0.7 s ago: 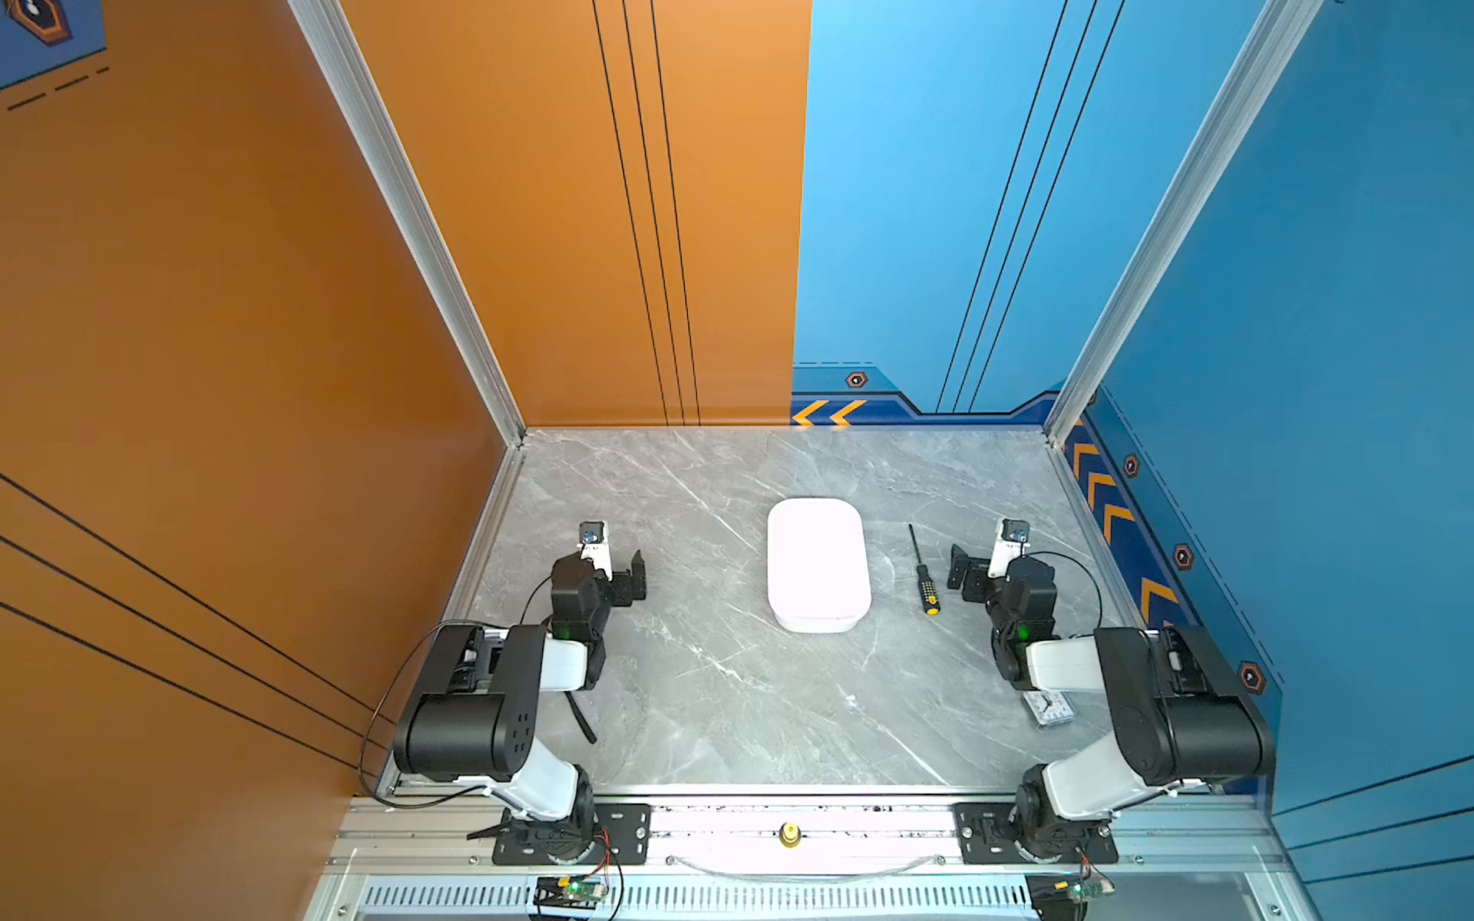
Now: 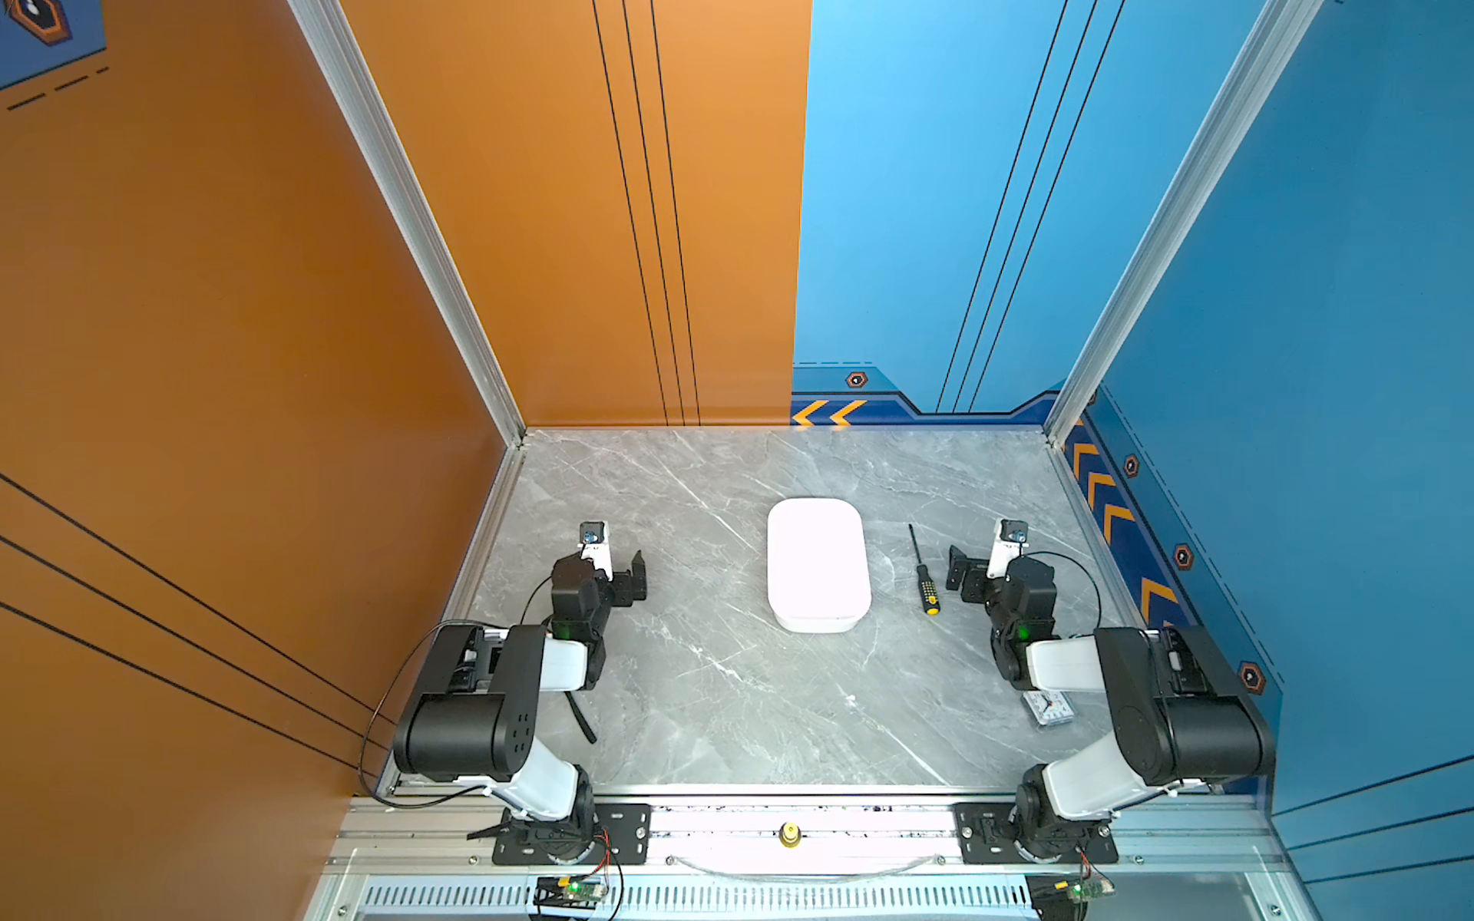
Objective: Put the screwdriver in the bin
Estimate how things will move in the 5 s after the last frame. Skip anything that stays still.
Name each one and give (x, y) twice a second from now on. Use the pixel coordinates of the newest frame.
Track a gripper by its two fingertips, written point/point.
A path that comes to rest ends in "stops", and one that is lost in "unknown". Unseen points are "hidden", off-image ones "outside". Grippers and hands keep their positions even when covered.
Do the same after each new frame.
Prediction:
black and yellow screwdriver: (924, 573) (924, 573) (924, 573) (924, 573) (924, 573) (924, 573) (924, 573) (921, 539) (900, 507) (846, 528) (825, 545)
left gripper: (638, 550)/(643, 569) (662, 535)/(662, 551) (713, 534)/(708, 549) (753, 543)/(748, 553) (772, 553)/(770, 559) stops
right gripper: (954, 546)/(951, 566) (962, 515)/(960, 537) (945, 529)/(943, 547) (928, 553)/(927, 569) (918, 572)/(925, 584) (912, 587)/(931, 590) (917, 593)/(933, 592) (915, 563)/(929, 563) (891, 534)/(907, 537) (837, 554)/(853, 557) (815, 571)/(831, 573)

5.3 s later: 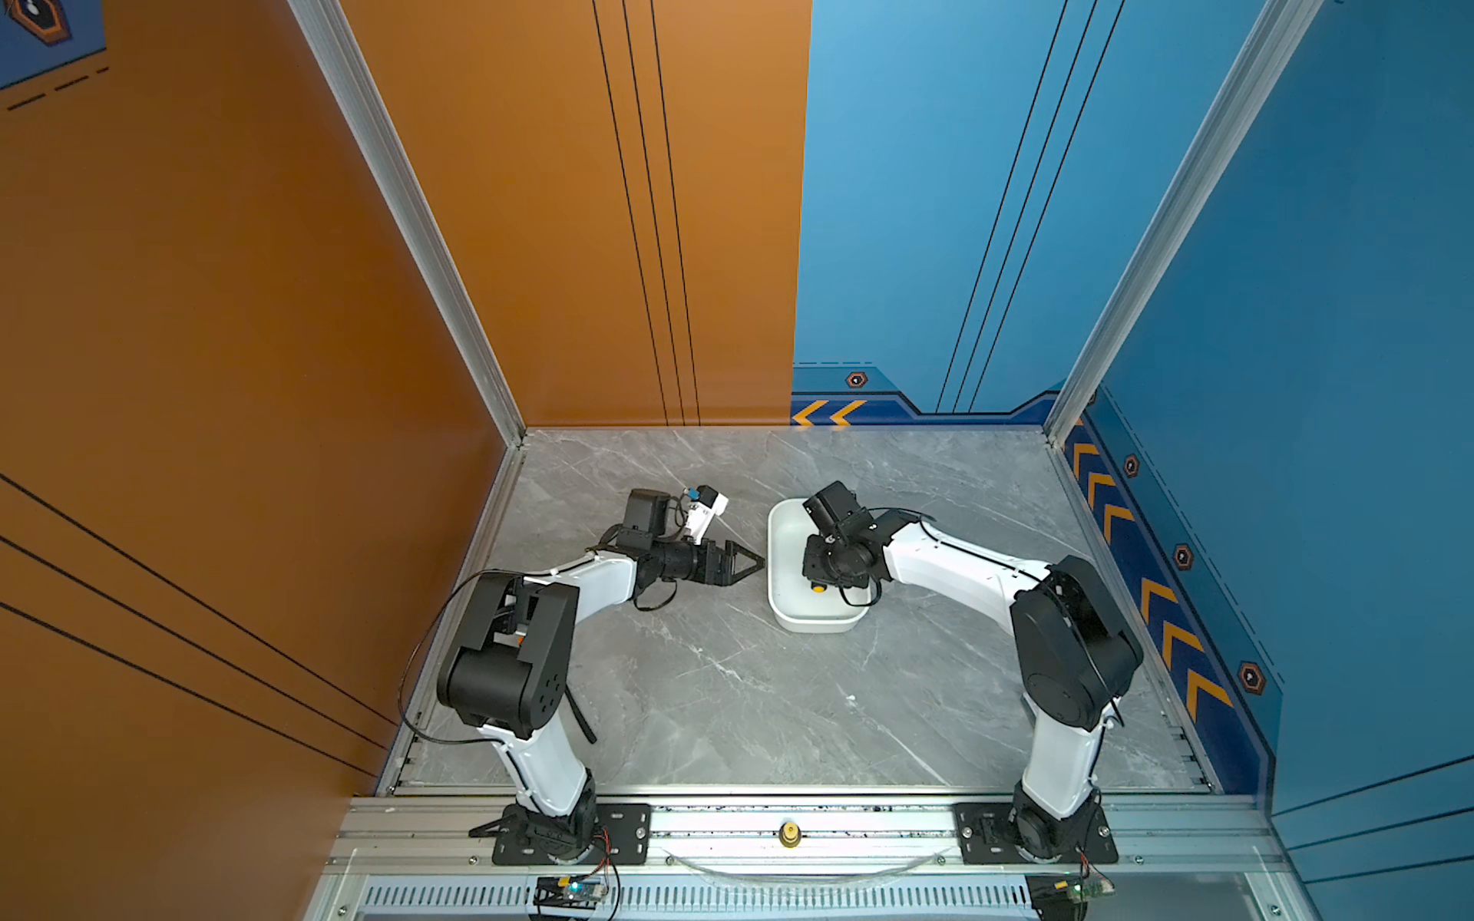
left gripper: (765, 560)/(762, 566) (765, 560)/(762, 566) (762, 560)/(760, 567) (762, 562)/(760, 569) (762, 562)/(760, 569) (762, 562)/(760, 569) (709, 527)/(700, 539) (653, 546)/(649, 564) (638, 550)/(637, 570) stops
right gripper: (808, 573)/(825, 576) (808, 583)/(825, 584) (811, 592)/(827, 592) (812, 595)/(830, 595) (808, 599)/(834, 599) (799, 594)/(838, 594) (854, 507)/(868, 532) (969, 555)/(969, 580) (955, 553)/(953, 578) stops

